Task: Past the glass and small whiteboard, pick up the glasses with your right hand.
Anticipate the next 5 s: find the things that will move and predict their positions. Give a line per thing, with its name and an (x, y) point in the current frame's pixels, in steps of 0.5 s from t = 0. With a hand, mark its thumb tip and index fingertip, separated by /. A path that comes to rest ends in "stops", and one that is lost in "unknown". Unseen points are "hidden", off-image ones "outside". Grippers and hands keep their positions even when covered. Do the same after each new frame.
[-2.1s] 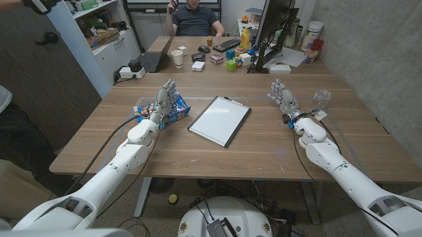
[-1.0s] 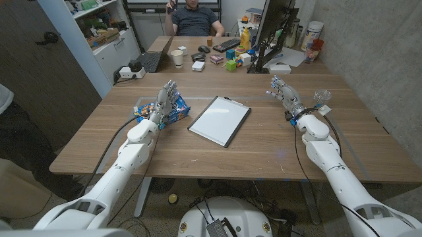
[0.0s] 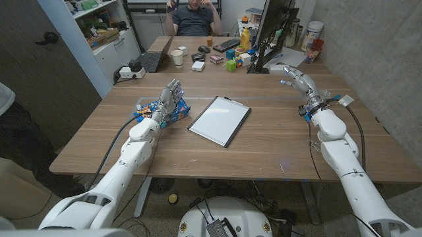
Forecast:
left robot hand: (175, 79)/(179, 81) (177, 79)/(181, 81) (178, 78)/(184, 80) (179, 78)/(185, 79) (180, 77)/(186, 79) (181, 77)/(187, 78) stops
right robot hand: (280, 82)/(285, 68) (290, 78)/(291, 66) (299, 74)/(299, 63) (310, 71)/(314, 57) (320, 69)/(330, 51) (331, 70)/(345, 49) (342, 78)/(360, 54) (349, 86)/(365, 60) (347, 98)/(361, 73) (347, 110)/(358, 86) (345, 121)/(354, 100)

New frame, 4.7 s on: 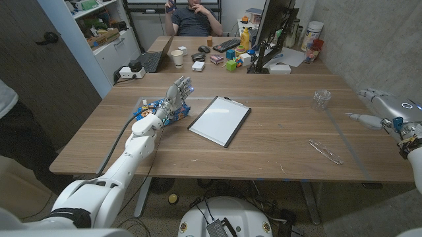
right robot hand: (346, 115)/(356, 92) (344, 125)/(353, 105) (339, 133)/(348, 114) (333, 138)/(339, 120) (328, 142)/(332, 125) (324, 145)/(327, 129) (321, 148)/(323, 133) (319, 150)/(320, 137) (318, 152)/(317, 140) (319, 153)/(317, 143) (322, 154)/(318, 144)

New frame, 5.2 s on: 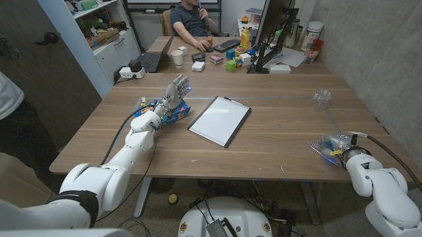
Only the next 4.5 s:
clear safety glasses: (325, 153) (326, 153) (326, 150) (328, 149) (332, 143) (334, 138) (336, 132) (338, 127) (339, 121) (340, 117)
right robot hand: (324, 155)/(320, 145) (325, 153)/(322, 145) (325, 151)/(322, 143) (327, 149)/(324, 141) (330, 144)/(327, 136) (333, 140)/(329, 132) (334, 134)/(330, 127) (335, 128)/(331, 121) (337, 123)/(333, 116) (338, 117)/(335, 111)

